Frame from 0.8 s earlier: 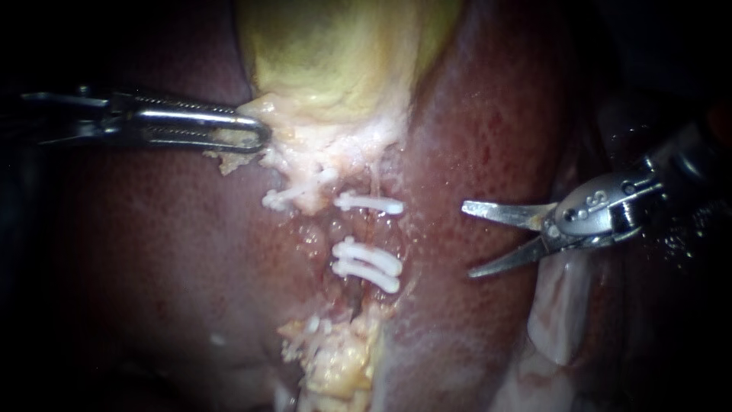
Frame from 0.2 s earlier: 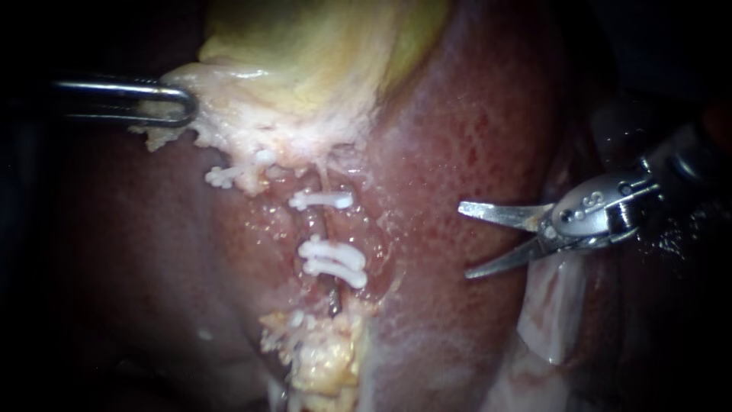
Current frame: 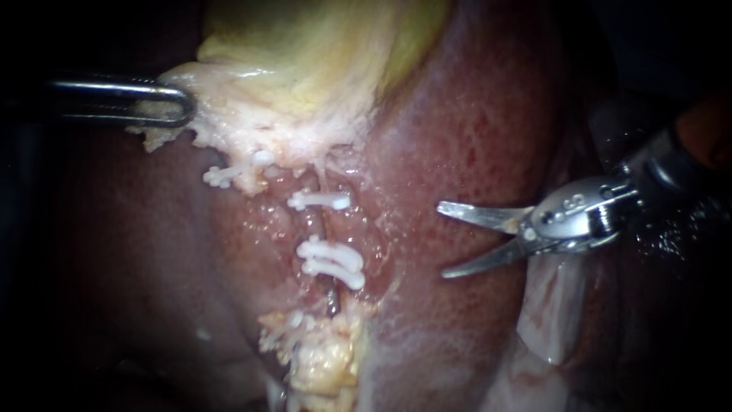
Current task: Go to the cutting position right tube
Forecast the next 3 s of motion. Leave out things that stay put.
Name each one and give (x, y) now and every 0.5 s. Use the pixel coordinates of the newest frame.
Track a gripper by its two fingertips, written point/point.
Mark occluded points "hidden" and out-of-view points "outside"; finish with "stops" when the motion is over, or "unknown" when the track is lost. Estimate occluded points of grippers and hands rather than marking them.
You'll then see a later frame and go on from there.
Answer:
left gripper: (194, 105)/(191, 113) (198, 111)/(194, 119) (201, 111)/(198, 119) (204, 111)/(201, 119) (207, 111)/(204, 119) stops
right gripper: (438, 207)/(441, 276) (350, 200)/(343, 257) (337, 209)/(323, 262) (322, 218)/(304, 267) (298, 226)/(288, 276) (273, 234)/(271, 285) (258, 239)/(261, 291)

